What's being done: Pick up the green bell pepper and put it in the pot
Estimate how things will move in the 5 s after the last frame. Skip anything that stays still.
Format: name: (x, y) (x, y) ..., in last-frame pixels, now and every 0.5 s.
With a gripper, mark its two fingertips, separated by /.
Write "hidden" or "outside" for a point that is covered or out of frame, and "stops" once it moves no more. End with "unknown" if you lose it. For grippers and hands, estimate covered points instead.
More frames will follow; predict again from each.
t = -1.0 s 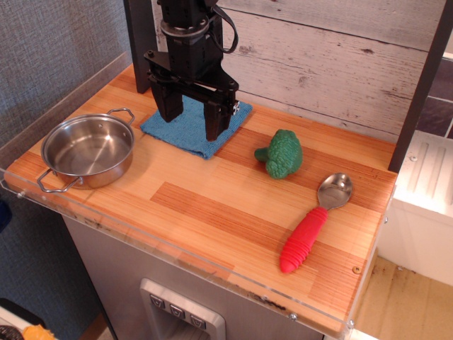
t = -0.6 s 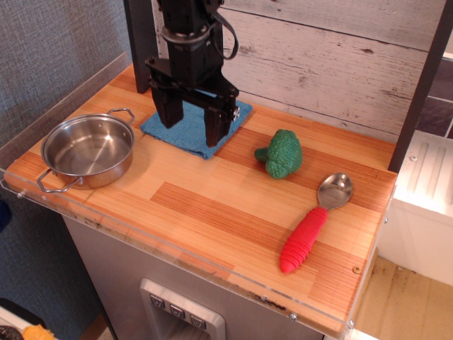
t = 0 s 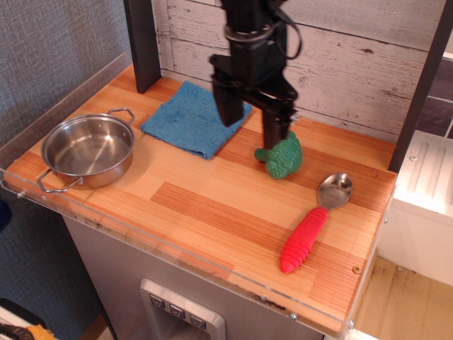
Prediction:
green toy vegetable: (281, 154) (281, 154) (281, 154) (279, 153) (280, 152) (204, 137) (128, 123) (112, 136) (109, 142) stops
black robot gripper: (231, 123)/(274, 146) (249, 128)/(290, 150) (261, 130)/(302, 149) (267, 139)/(302, 154) (275, 139)/(302, 152) (199, 123)/(225, 134) (122, 108)/(149, 116) (95, 123)/(129, 131) (83, 125)/(125, 138) (120, 117)/(163, 134) (142, 111)/(185, 132)

